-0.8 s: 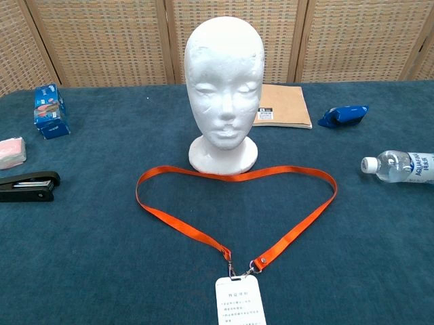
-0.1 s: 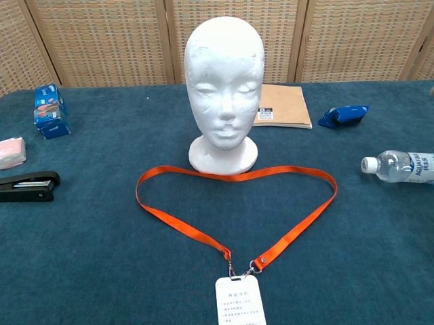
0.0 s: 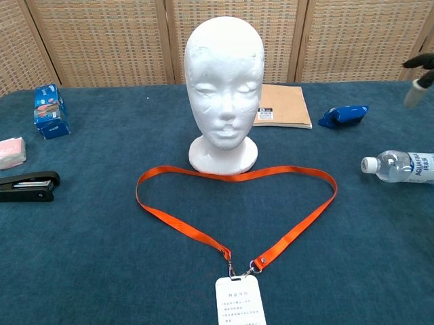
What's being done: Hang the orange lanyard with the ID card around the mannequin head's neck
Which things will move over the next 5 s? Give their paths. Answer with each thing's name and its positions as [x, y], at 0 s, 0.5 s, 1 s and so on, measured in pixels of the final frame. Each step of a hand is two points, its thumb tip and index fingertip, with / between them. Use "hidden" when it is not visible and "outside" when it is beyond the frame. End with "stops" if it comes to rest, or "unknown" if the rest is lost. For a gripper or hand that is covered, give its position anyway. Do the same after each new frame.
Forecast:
left robot hand: outside outside outside outside outside outside [96, 159]/[118, 119] [133, 154]/[147, 134] [158, 169]/[167, 156] [166, 174]/[168, 168] [165, 173]/[165, 167]
right robot hand: [433, 129]/[408, 105] [334, 150]/[319, 129] [313, 165]/[304, 150] [301, 174]/[297, 165] [301, 173]/[300, 167] [303, 168]/[302, 163] [299, 158]/[298, 153] [297, 153]/[296, 148] [298, 155]/[296, 150] [297, 158]/[296, 153] [297, 160]/[296, 155]

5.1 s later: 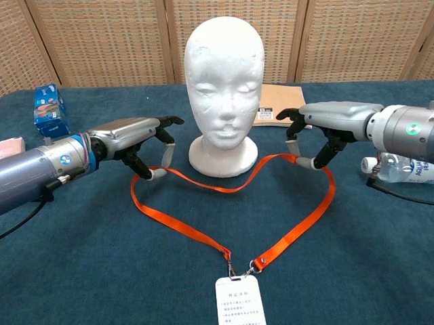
orange lanyard with ID card: [235, 234] [231, 227] [224, 162] [223, 121] [230, 116] [234, 135] [234, 164] [234, 164] [234, 164] [234, 164] [234, 169]
left robot hand: [165, 172]/[165, 166] [136, 146]/[136, 139] [137, 72]/[135, 65] [137, 20]/[133, 13] [143, 17]/[142, 5] [155, 26]/[160, 6] [124, 20]/[131, 0] outside outside outside outside
right robot hand: [297, 160]/[296, 155] [298, 147]/[296, 142] [292, 55]/[290, 53] [291, 0]/[289, 0] [298, 0]/[295, 0] [307, 1]/[302, 0] outside [402, 11]/[387, 0] [354, 134]/[320, 109] [299, 200]/[266, 178] [283, 222]/[254, 205]

